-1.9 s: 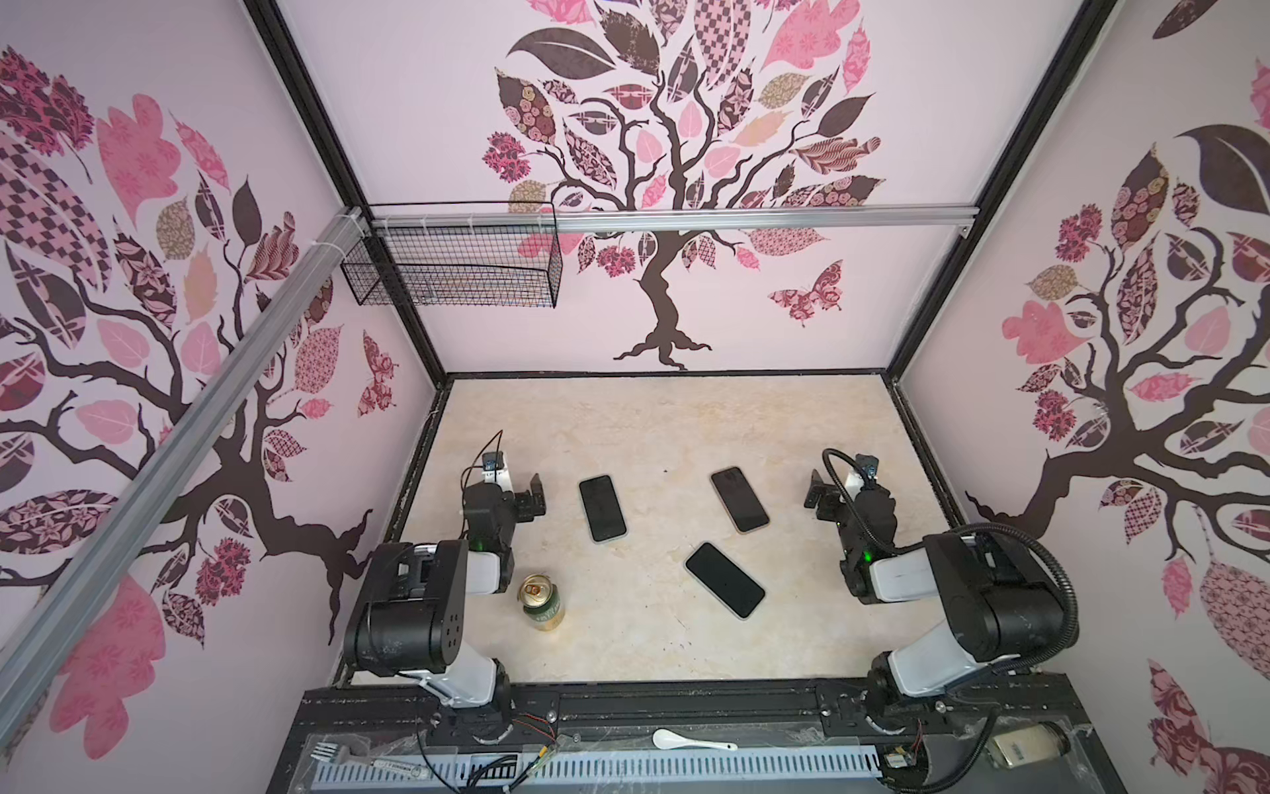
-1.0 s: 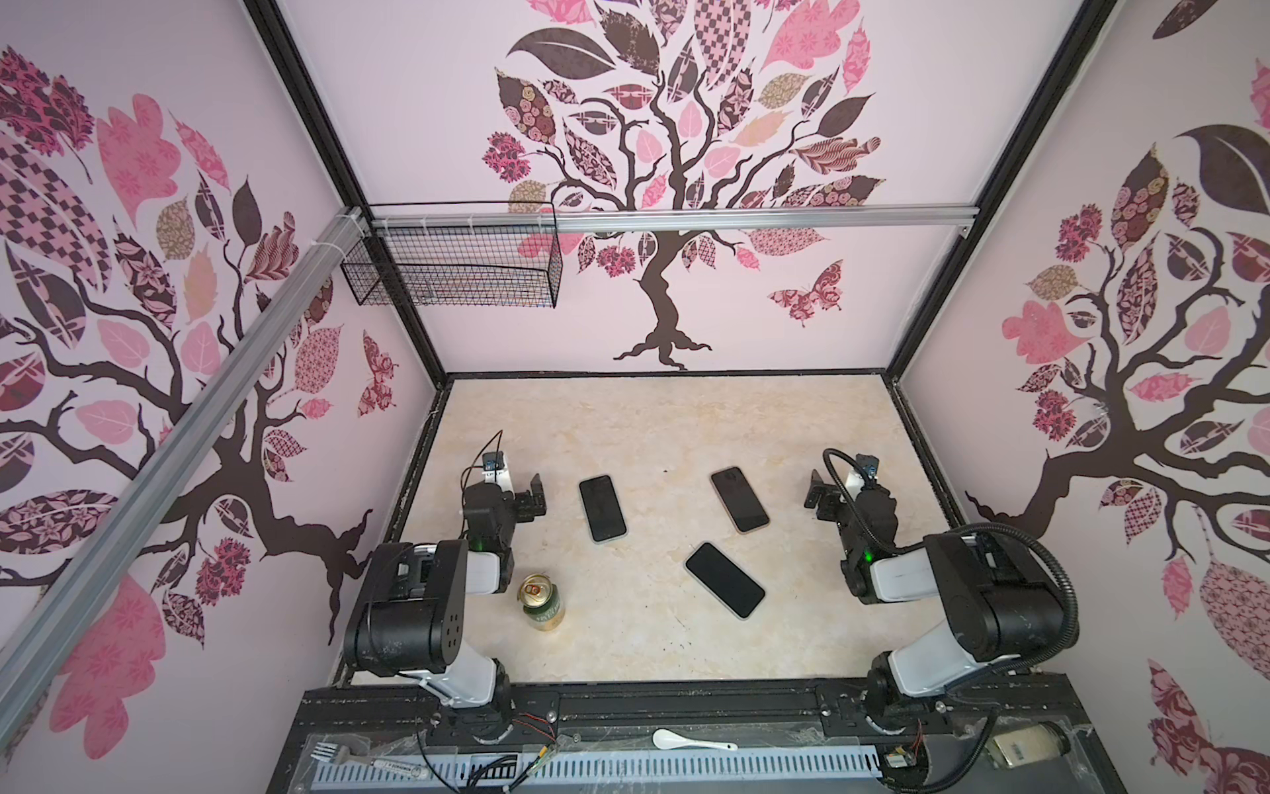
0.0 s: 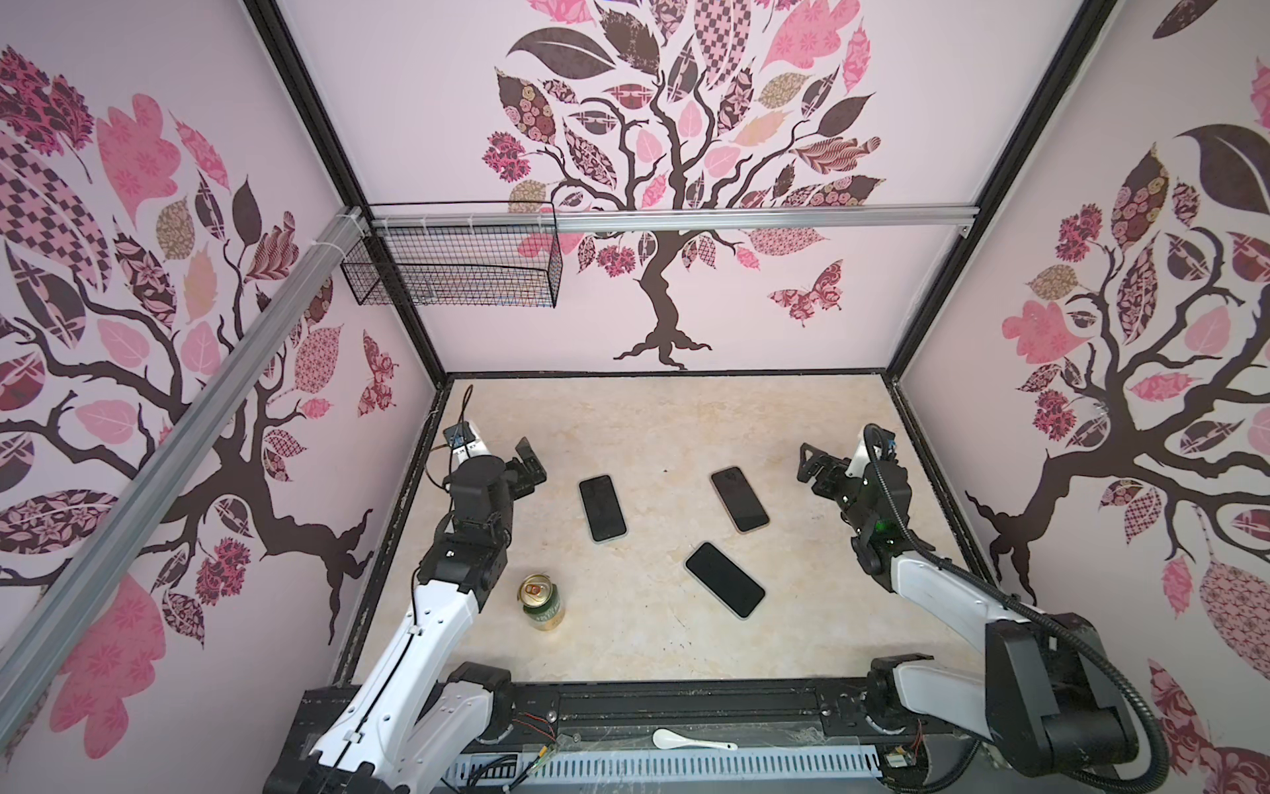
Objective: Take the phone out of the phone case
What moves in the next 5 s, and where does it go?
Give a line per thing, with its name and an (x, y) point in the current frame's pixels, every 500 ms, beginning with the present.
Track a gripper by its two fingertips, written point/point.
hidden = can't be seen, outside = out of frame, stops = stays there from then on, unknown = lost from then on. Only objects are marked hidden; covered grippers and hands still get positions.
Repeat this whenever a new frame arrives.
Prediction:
black smartphone: (603, 506) (603, 506) (603, 506) (603, 506) (603, 506) (603, 506) (603, 506) (603, 506) (605, 506) (637, 505) (670, 499)
light blue phone case: (603, 506) (603, 506) (603, 506) (603, 506) (603, 506) (603, 506) (603, 506) (603, 506) (605, 506) (637, 505) (670, 499)
robot's left gripper: (475, 461)/(526, 440) (544, 495)/(593, 480) (550, 504)/(596, 487) (507, 508)/(547, 478) (494, 526)/(531, 492) (489, 534)/(527, 499) (487, 537)/(526, 502) (486, 540)/(525, 505) (484, 543)/(525, 509) (512, 528)/(550, 499) (587, 515)/(625, 506)
robot's right gripper: (804, 446)/(843, 459) (782, 466)/(813, 483) (723, 504)/(761, 509) (640, 513)/(681, 506) (597, 494)/(639, 486) (582, 489)/(623, 477) (574, 494)/(615, 479) (579, 497)/(619, 482) (585, 496)/(617, 484) (614, 493)/(648, 489) (670, 458)/(700, 470)

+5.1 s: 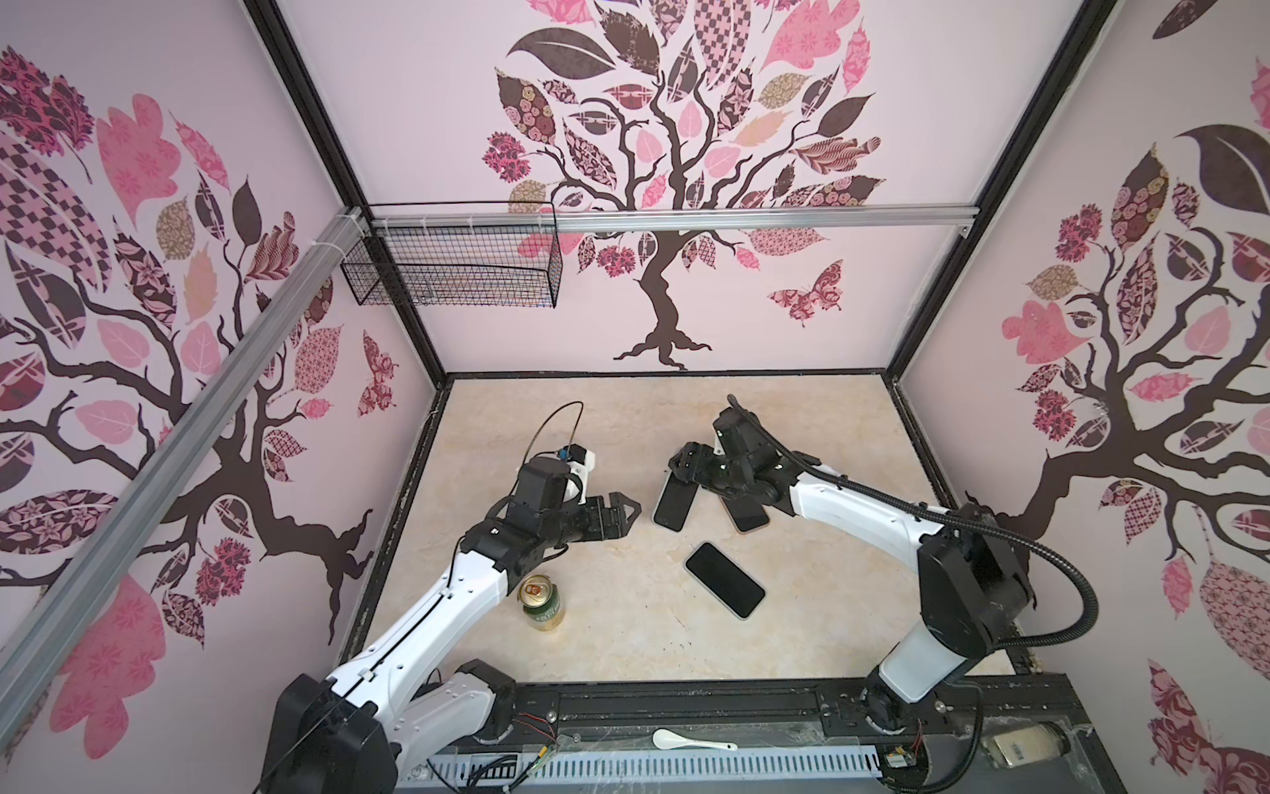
black smartphone: (677, 498) (679, 492) (677, 500) (675, 498) (673, 485) (662, 471) (662, 482) (675, 499) (686, 508) stops
light blue phone case: (677, 498) (679, 492) (677, 500) (675, 498) (673, 485) (662, 471) (662, 482) (675, 499) (686, 508) stops
robot's left gripper: (600, 512)/(638, 508) (649, 507)/(670, 509) (657, 507)/(669, 509) (662, 509)/(667, 510) (659, 505)/(663, 506) (644, 484)/(648, 485) (625, 489)/(629, 491) (643, 520)/(645, 525) stops
robot's right gripper: (673, 461)/(702, 473) (677, 453)/(700, 470) (678, 462)/(699, 483) (679, 459)/(697, 483) (689, 443)/(715, 467) (727, 448)/(767, 435) (726, 479)/(764, 447) (745, 541)/(761, 497) (745, 554)/(754, 511) (749, 563)/(751, 521) (737, 561)/(733, 531)

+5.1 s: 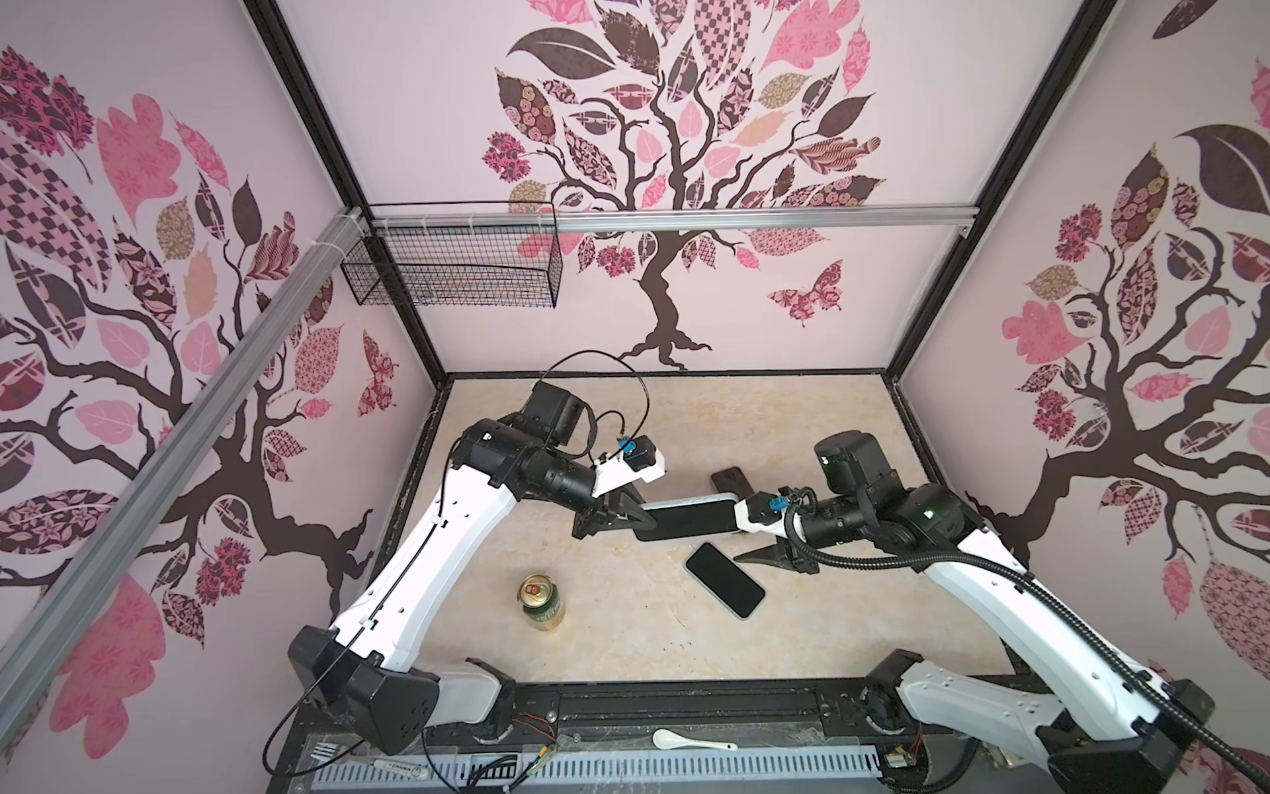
robot's right gripper: (736, 559)/(732, 533) (734, 552)/(731, 530) (733, 548)/(730, 526) (732, 543)/(730, 530) (730, 545)/(728, 534) (729, 545)/(727, 536) (728, 544)/(727, 535) (727, 544)/(726, 534) (729, 540)/(727, 531) (729, 539)/(727, 531) (729, 525)/(728, 519)

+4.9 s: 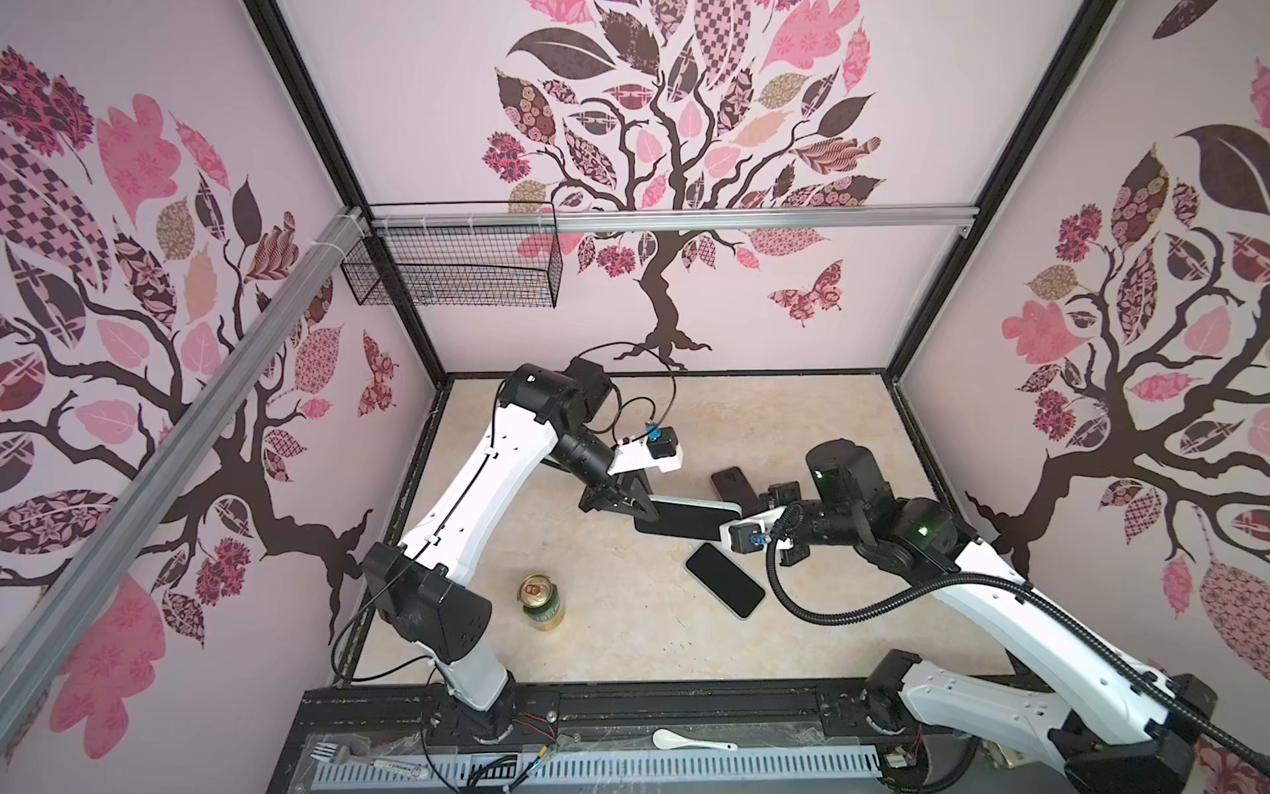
black smartphone: (689, 518) (693, 514) (681, 505) (684, 476) (686, 470) (688, 474) (689, 475) (690, 476) (694, 484) (701, 489) (704, 481)
light blue phone case: (689, 518) (693, 514) (681, 503) (684, 476) (686, 470) (688, 473) (689, 475) (690, 476) (694, 484) stops
robot's left gripper: (656, 511)/(655, 515) (657, 508)/(656, 514) (644, 508)/(644, 514) (650, 478)/(651, 484) (654, 483)/(655, 488) (654, 486)/(655, 491) (656, 486)/(657, 492) (658, 489)/(658, 495) (661, 496)/(661, 502) (665, 498)/(665, 504) (669, 488)/(669, 495)
robot's right gripper: (728, 526)/(727, 520) (733, 525)/(733, 507) (754, 494)/(765, 473) (747, 496)/(756, 468) (741, 489)/(750, 462) (737, 493)/(745, 465) (736, 495)/(744, 467) (733, 492)/(741, 465) (731, 505)/(734, 477) (725, 506)/(724, 485) (727, 482)/(727, 470)

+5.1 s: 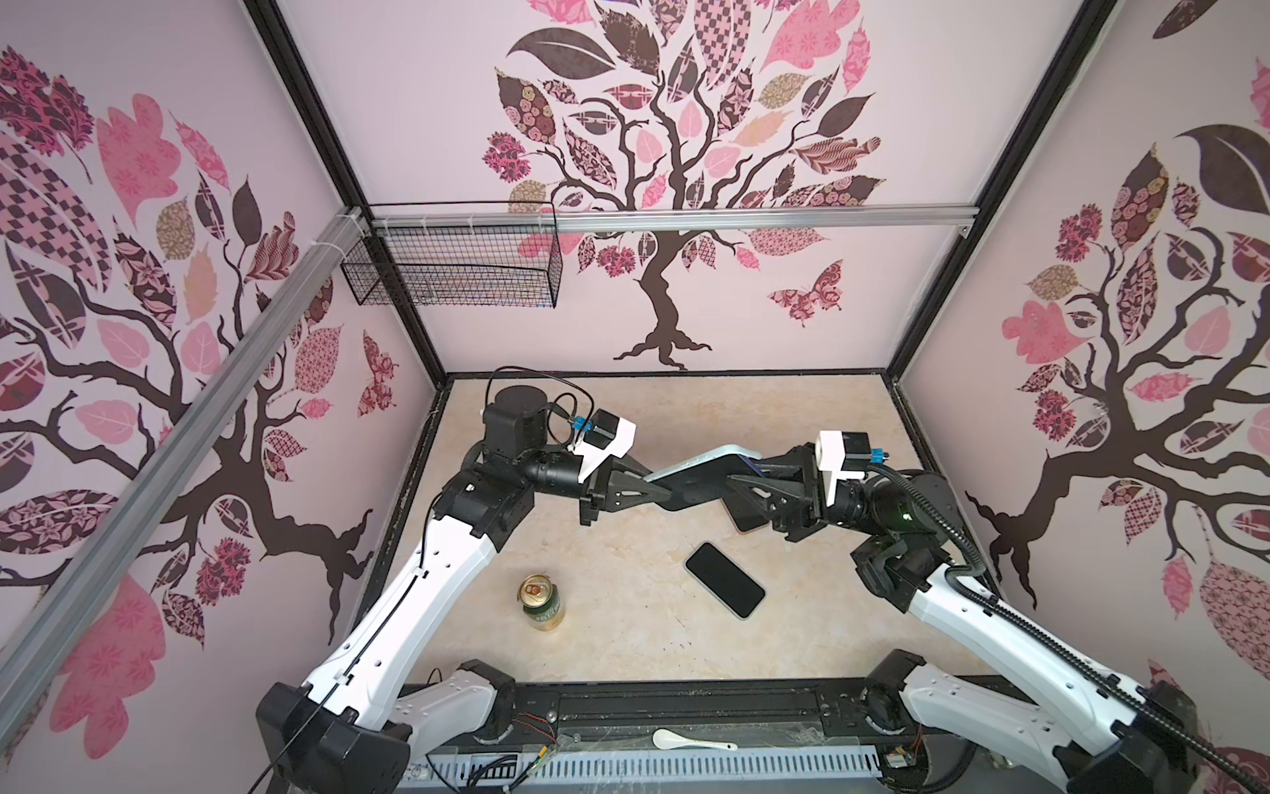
black smartphone: (704, 480) (707, 482) (710, 490) (715, 501) (716, 507) (716, 508) (716, 508) (716, 510) (714, 512) (708, 530) (710, 536)
light blue phone case: (702, 476) (704, 478) (708, 486) (708, 495) (705, 499) (703, 500) (702, 500) (701, 500) (698, 500) (663, 482) (641, 494)
robot's left gripper: (670, 488)/(669, 494) (672, 471)/(671, 497) (647, 451)/(662, 490) (661, 460)/(677, 491) (686, 474)/(700, 503) (694, 478)/(707, 504) (698, 485)/(708, 503) (701, 495)/(703, 499) (699, 493)/(700, 495) (664, 465)/(665, 467) (642, 474)/(643, 476)
robot's right gripper: (727, 479)/(727, 469) (725, 479)/(725, 471) (714, 492)/(715, 485) (702, 503)/(703, 496) (697, 509)/(698, 502) (697, 511)/(698, 505) (697, 513)/(698, 507) (698, 513)/(698, 506) (697, 514)/(698, 507) (698, 533)/(699, 526) (713, 520)/(715, 515)

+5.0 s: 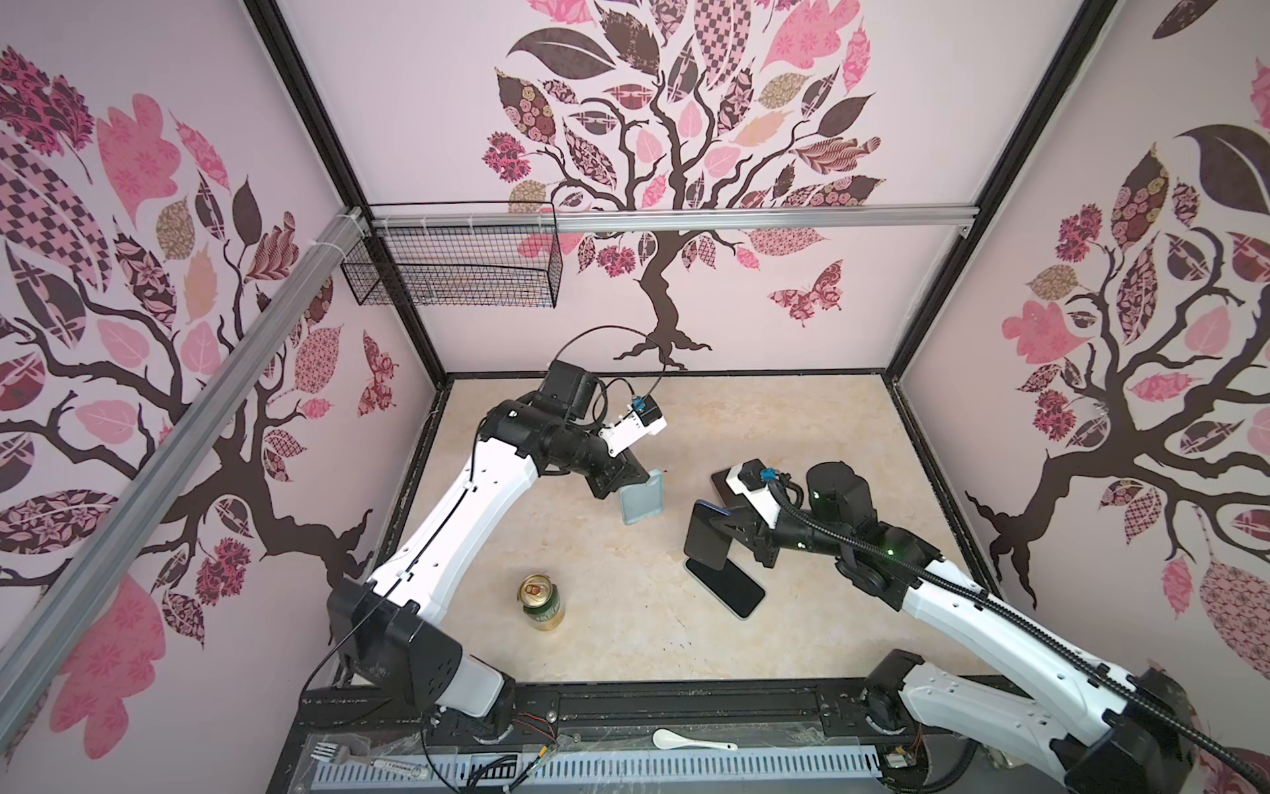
black smartphone: (710, 536) (727, 531) (733, 535) (742, 539) (748, 539) (731, 518) (725, 506) (726, 507) (725, 509) stops
light blue phone case: (641, 494) (631, 498) (637, 489) (635, 483) (631, 480) (631, 480) (631, 480) (630, 480) (622, 472) (610, 457) (611, 453)
robot's left gripper: (642, 474)/(643, 476) (636, 477)/(637, 478) (640, 463)/(640, 464) (636, 446)/(644, 458) (608, 425)/(626, 437) (601, 453)/(626, 455) (603, 475)/(620, 473) (606, 490)/(616, 488) (609, 481)/(610, 481) (591, 456)/(592, 456) (584, 452)/(599, 452)
robot's right gripper: (713, 520)/(715, 515) (737, 513)/(740, 510) (739, 512)/(743, 510) (741, 521)/(745, 519) (757, 511)/(761, 511) (739, 497)/(743, 497) stops

